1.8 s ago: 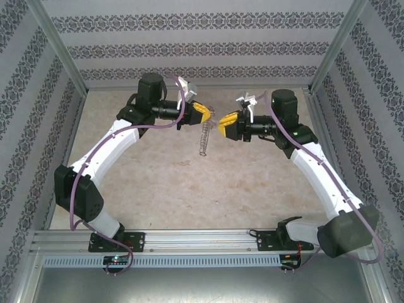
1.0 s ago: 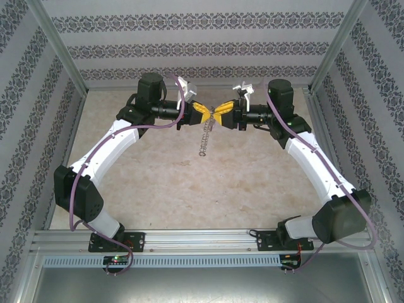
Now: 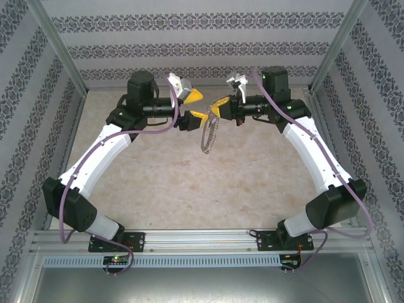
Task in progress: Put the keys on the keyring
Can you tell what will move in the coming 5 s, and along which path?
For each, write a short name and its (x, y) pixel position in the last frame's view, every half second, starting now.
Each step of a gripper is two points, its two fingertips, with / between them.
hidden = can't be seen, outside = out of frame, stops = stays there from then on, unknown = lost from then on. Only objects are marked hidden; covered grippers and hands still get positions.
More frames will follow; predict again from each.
large metal keyring with small rings: (210, 130) (212, 133) (215, 133) (206, 138) (206, 138) stops
key with purple tag: (212, 121) (214, 124) (218, 126) (213, 128) (211, 128) (210, 128) (210, 128) (211, 127) (212, 125) (212, 126) (212, 129)
robot's left gripper: (202, 98)/(207, 116) (190, 82)/(202, 107) (197, 99)/(200, 114) (203, 110)/(204, 119) (205, 112)/(205, 120) (205, 114)/(205, 121) (206, 118)/(206, 123) (206, 121)/(206, 121) (207, 118)/(207, 118) stops
robot's right gripper: (212, 109)/(212, 109) (211, 113)/(211, 113) (217, 114)/(217, 114) (213, 120)/(213, 120) (209, 120)/(209, 120) (209, 120)/(209, 120) (208, 119)/(208, 119) (208, 120)/(209, 117) (226, 121)/(230, 114) (214, 124)/(216, 117) (211, 126)/(211, 125)

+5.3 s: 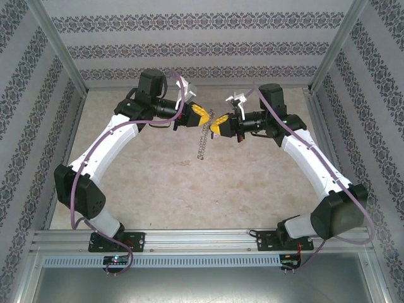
robot's left gripper: (208, 118)/(208, 118) (208, 119)/(208, 119) (207, 119)/(207, 119) (208, 119)/(208, 119) (208, 119)/(208, 119) (207, 119)/(207, 119) (205, 111)/(206, 120) (202, 110)/(202, 118) (202, 116)/(202, 123) (204, 119)/(204, 124) (205, 121)/(205, 124)
robot's right gripper: (211, 128)/(211, 128) (207, 129)/(207, 129) (212, 132)/(214, 127) (218, 122)/(219, 116) (212, 121)/(212, 116) (209, 117)/(209, 117) (212, 113)/(212, 113) (211, 119)/(211, 119) (212, 122)/(212, 122) (209, 122)/(209, 122) (208, 122)/(208, 122)

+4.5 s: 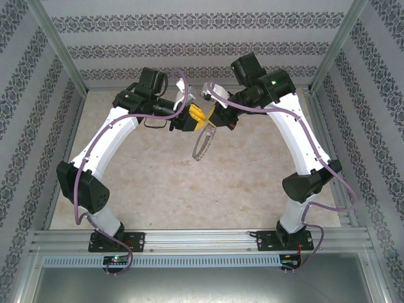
robot's left gripper: (204, 119)/(204, 124) (205, 120)/(205, 124) (205, 123)/(205, 123) (207, 123)/(206, 127) (207, 119)/(207, 126) (204, 119)/(203, 126) (204, 118)/(203, 125) (204, 119)/(204, 124) (204, 122)/(204, 122) (206, 121)/(206, 121) (206, 115)/(206, 115)
robot's right gripper: (209, 122)/(209, 122) (208, 122)/(208, 122) (208, 122)/(208, 122) (207, 120)/(207, 120) (207, 120)/(207, 120) (207, 120)/(207, 120) (207, 120)/(207, 120) (206, 120)/(206, 120) (205, 121)/(205, 121) (215, 122)/(220, 112) (214, 130)/(218, 122)

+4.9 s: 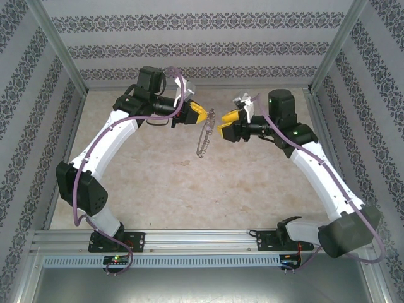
large metal keyring with small rings: (206, 133) (205, 133) (205, 133) (199, 131) (207, 135) (208, 135) (207, 133) (207, 135) (211, 134) (208, 140) (204, 142)
key with purple tag: (210, 126) (209, 128) (207, 129) (200, 127) (208, 127) (211, 126) (211, 125) (211, 126) (211, 126) (211, 130) (207, 130)
robot's left gripper: (206, 116)/(206, 116) (206, 115)/(206, 115) (206, 115)/(206, 115) (206, 117)/(206, 117) (208, 116)/(208, 116) (208, 115)/(208, 115) (208, 115)/(208, 115) (207, 111)/(207, 120) (202, 112)/(202, 123) (203, 118)/(202, 126) (206, 121)/(206, 128)
robot's right gripper: (217, 129)/(222, 121) (209, 127)/(212, 121) (208, 127)/(208, 127) (198, 129)/(198, 129) (217, 130)/(219, 123) (212, 120)/(214, 115) (210, 114)/(211, 114) (211, 112)/(211, 112) (209, 117)/(209, 117) (211, 122)/(211, 122) (209, 122)/(209, 122)

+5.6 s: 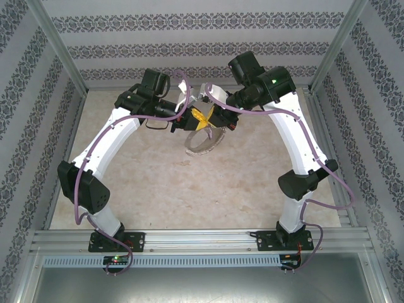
large metal keyring with small rings: (206, 137) (210, 136) (212, 131) (210, 129) (211, 126) (217, 136) (213, 136) (216, 134) (218, 135) (218, 137) (215, 135)
key with purple tag: (209, 133) (213, 131) (215, 126) (214, 126) (210, 127) (220, 125) (217, 126) (218, 128) (220, 128) (219, 128) (217, 126)
robot's left gripper: (206, 124)/(206, 124) (209, 122)/(209, 122) (212, 117)/(212, 117) (213, 116)/(214, 116) (213, 117)/(213, 117) (216, 117)/(216, 117) stops
robot's right gripper: (208, 122)/(208, 122) (214, 124)/(217, 117) (216, 131)/(220, 125) (213, 126)/(216, 121) (209, 126)/(209, 126) (223, 122)/(227, 116) (221, 116)/(225, 111) (221, 119)/(223, 116) (221, 119)/(223, 115) (220, 118)/(221, 115) (218, 117)/(218, 117)

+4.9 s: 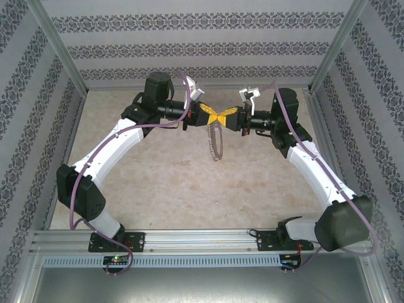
large metal keyring with small rings: (216, 136) (211, 129) (206, 131) (205, 135) (204, 138) (202, 140) (208, 138) (209, 137) (210, 136) stops
key with purple tag: (217, 127) (216, 122) (205, 121) (207, 124) (208, 128) (208, 132) (211, 129) stops
robot's left gripper: (216, 117)/(216, 117) (209, 108)/(211, 116) (196, 97)/(199, 108) (198, 111)/(199, 119) (205, 117)/(205, 123) (209, 119)/(209, 124) (209, 119)/(209, 124) (209, 116)/(209, 123) (208, 118)/(208, 121) stops
robot's right gripper: (218, 118)/(218, 117) (217, 111)/(217, 111) (208, 109)/(208, 109) (210, 122)/(210, 122) (210, 122)/(210, 122) (210, 121)/(210, 121) (210, 120)/(210, 120) (210, 121)/(210, 120) (210, 120)/(210, 119) (211, 119)/(211, 119) (216, 113)/(221, 104)

